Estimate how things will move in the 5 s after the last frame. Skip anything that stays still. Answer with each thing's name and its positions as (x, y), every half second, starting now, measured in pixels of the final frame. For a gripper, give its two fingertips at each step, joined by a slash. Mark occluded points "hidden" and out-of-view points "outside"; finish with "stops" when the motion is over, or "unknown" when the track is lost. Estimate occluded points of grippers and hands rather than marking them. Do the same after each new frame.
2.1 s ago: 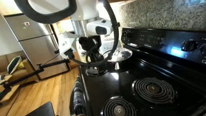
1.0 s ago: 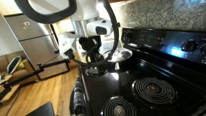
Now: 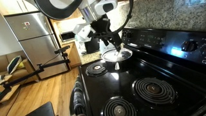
gripper: (119, 50)/(108, 45) (132, 41)/(120, 39) (142, 41)/(130, 39) (143, 43)/(131, 41) (153, 45)/(139, 44) (152, 41)/(138, 41) (146, 34)/(134, 35) (152, 32)/(140, 33) (152, 32)/(140, 34) (171, 25)/(154, 29) (174, 29)/(156, 33)

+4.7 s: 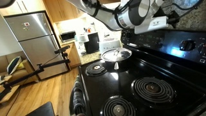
gripper: (175, 26)/(157, 31) (173, 29)/(156, 33) (173, 28)/(156, 33) (173, 28)/(156, 33) (167, 33)/(151, 37) (154, 39)/(141, 42) (152, 39)/(139, 43) (155, 36)/(142, 41) (155, 35)/(142, 40) (155, 36)/(142, 40) (153, 37)/(140, 42)

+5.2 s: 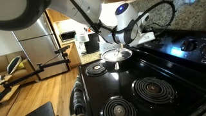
gripper: (153, 37)/(141, 42) (153, 38)/(141, 42) (149, 39)/(138, 43) (150, 37)/(140, 42) (149, 40)/(145, 41) (149, 39)/(149, 39) (152, 37)/(151, 37) (156, 37)/(156, 37) (154, 38)/(154, 38) (156, 37)/(155, 37) (156, 37)/(156, 37)

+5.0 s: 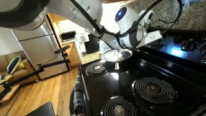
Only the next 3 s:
gripper: (156, 37)/(156, 37) (156, 37)/(156, 37) (154, 37)/(154, 37) (143, 38)/(143, 38) (137, 39)/(137, 39) (139, 39)/(139, 40) (141, 39)/(138, 41)

